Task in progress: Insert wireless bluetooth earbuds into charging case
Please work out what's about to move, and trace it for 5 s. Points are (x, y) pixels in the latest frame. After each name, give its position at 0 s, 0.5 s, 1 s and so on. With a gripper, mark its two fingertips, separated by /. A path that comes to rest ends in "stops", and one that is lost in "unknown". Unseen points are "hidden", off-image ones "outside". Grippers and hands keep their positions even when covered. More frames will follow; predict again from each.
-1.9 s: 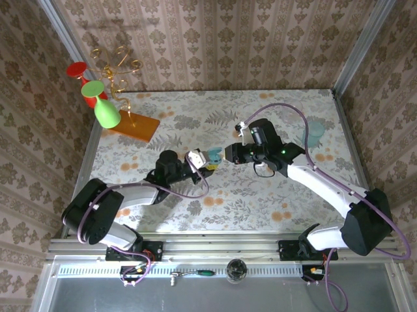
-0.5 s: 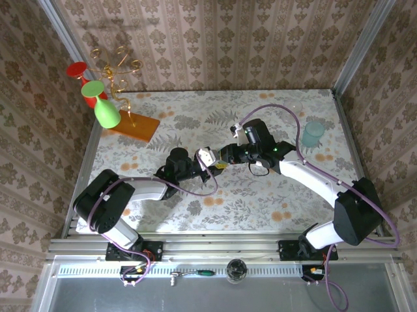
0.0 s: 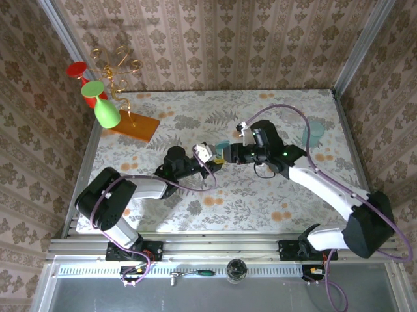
blue earbud charging case: (223, 151) (223, 154) (223, 158) (223, 155) (223, 152) (231, 150) (246, 167) (257, 184) stops
robot's left gripper: (222, 151)/(225, 158) (223, 155)/(226, 162) (222, 157)/(225, 164) (224, 151)/(227, 159) (225, 149)/(228, 157) (220, 143)/(228, 161) (209, 147)/(219, 170) (206, 149)/(216, 171) (194, 148)/(208, 166) (188, 147)/(203, 165) (188, 149)/(204, 167)
robot's right gripper: (223, 152)/(229, 151) (229, 140)/(237, 139) (228, 147)/(236, 147) (226, 149)/(235, 152) (223, 148)/(226, 151) (228, 145)/(230, 147) (251, 165)/(254, 168) (258, 179)/(266, 184) (236, 154)/(253, 150) (229, 159)/(242, 149) (229, 160)/(241, 151)

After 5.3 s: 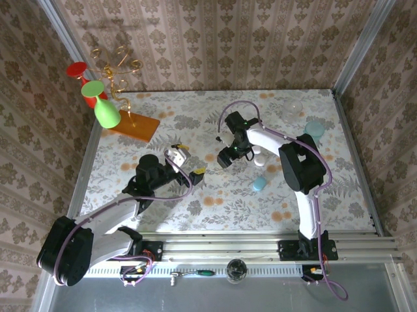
robot's left gripper: (189, 149)/(204, 167) (186, 147)/(202, 163) (183, 148)/(199, 163) (181, 148)/(198, 163) (182, 149)/(199, 164) (189, 148)/(202, 159) (208, 159)/(215, 173) (215, 165)/(218, 178) (216, 170)/(218, 177) (215, 165)/(216, 172) (215, 165)/(216, 172)
robot's right gripper: (222, 164)/(234, 155) (217, 167)/(228, 159) (213, 171)/(222, 162) (215, 170)/(221, 164) (218, 170)/(223, 164) (220, 169)/(223, 162) (219, 179)/(220, 172) (219, 180)/(219, 172) (219, 180)/(220, 172) (219, 179)/(220, 166) (220, 176)/(221, 168)

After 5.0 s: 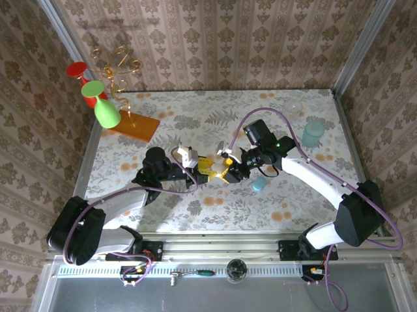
white oval charging case: (218, 168) (218, 168) (218, 168) (218, 168) (217, 168) (217, 167) (216, 168) (210, 162) stops
robot's left gripper: (215, 165)/(216, 172) (215, 165)/(216, 172) (214, 162)/(216, 174) (213, 162)/(215, 178) (215, 164)/(217, 175) (216, 166)/(217, 174) (213, 166)/(214, 173) (208, 163)/(209, 170) (205, 161)/(206, 168) stops
robot's right gripper: (220, 176)/(221, 168) (220, 177)/(221, 167) (220, 176)/(221, 168) (220, 175)/(221, 168) (219, 175)/(220, 167) (219, 175)/(220, 164) (221, 167)/(226, 153) (222, 153)/(230, 143) (220, 143)/(228, 136) (208, 154)/(213, 148) (214, 167)/(218, 152)

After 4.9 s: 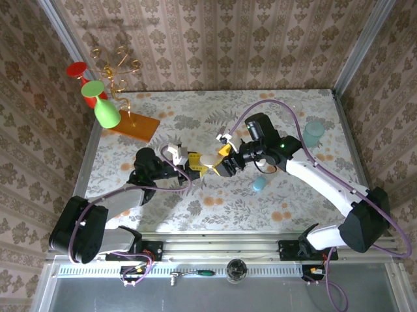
white oval charging case: (208, 160) (212, 159) (215, 157) (219, 156) (223, 154) (228, 153) stops
white round charging case: (259, 161) (259, 161) (259, 161) (259, 161) (259, 161) (259, 161) hidden hidden hidden (221, 161) (213, 163)
robot's left gripper: (206, 160)/(207, 166) (208, 161)/(209, 168) (209, 157)/(210, 172) (192, 150)/(201, 172) (185, 149)/(198, 168) (179, 148)/(195, 164) (180, 149)/(195, 164) (178, 149)/(194, 163) (169, 148)/(188, 154) (183, 153)/(195, 157) (203, 161)/(209, 162)
robot's right gripper: (213, 167)/(219, 153) (211, 171)/(213, 157) (212, 170)/(212, 161) (220, 162)/(225, 158) (222, 156)/(236, 152) (254, 148)/(270, 153) (254, 157)/(267, 161) (253, 158)/(263, 160) (239, 153)/(248, 149) (217, 165)/(220, 155) (209, 168)/(210, 157)

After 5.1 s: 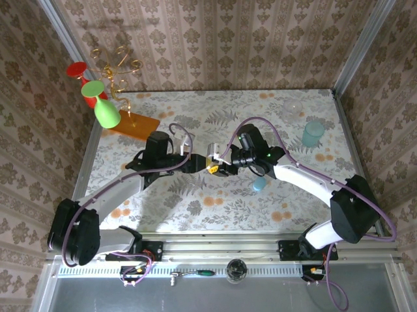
white round charging case: (211, 163) (210, 163) (207, 160) (208, 161) (207, 163) (179, 141) (149, 118) (140, 114) (140, 114) (143, 114) (146, 115)
robot's left gripper: (204, 161)/(210, 162) (211, 163)/(212, 163) (205, 160)/(206, 162) (207, 162)/(208, 164) (206, 163)/(207, 166) (185, 148)/(186, 150) (146, 119)/(149, 121) (140, 116)/(142, 117) (140, 116)/(142, 117) (141, 117)/(144, 117) (147, 118)/(149, 119)
robot's right gripper: (209, 168)/(210, 157) (209, 169)/(210, 154) (214, 166)/(216, 147) (209, 159)/(213, 142) (212, 147)/(217, 136) (214, 133)/(222, 129) (185, 159)/(192, 157) (176, 167)/(181, 165) (176, 174)/(180, 170) (191, 175)/(193, 173) (218, 175)/(223, 173)

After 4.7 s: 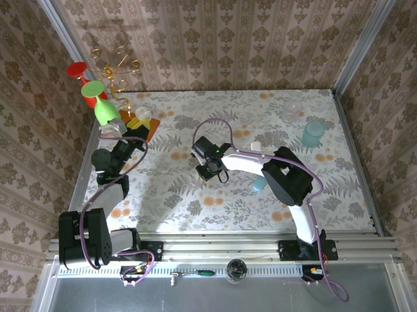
white round charging case: (143, 114) (147, 116) (147, 116) (148, 118) (149, 118) (150, 119) (150, 120) (177, 140) (205, 155) stops
small white earbud: (200, 179) hidden hidden (212, 180) (212, 181) hidden hidden hidden hidden hidden hidden
robot's left gripper: (143, 117)/(146, 118) (147, 118)/(150, 119) (147, 118)/(149, 119) (148, 121)/(150, 122) (149, 121)/(151, 122) (151, 122)/(153, 123) (151, 122)/(153, 123) (180, 137)/(182, 139) (203, 155)/(203, 157) stops
robot's right gripper: (204, 173)/(207, 171) (213, 177)/(222, 174) (201, 178)/(211, 176) (211, 174)/(218, 173) (209, 178)/(215, 178) (208, 180)/(214, 179) (209, 181)/(213, 180) (217, 160)/(220, 159) (212, 141)/(215, 138) (208, 145)/(211, 142) (207, 146)/(209, 143)

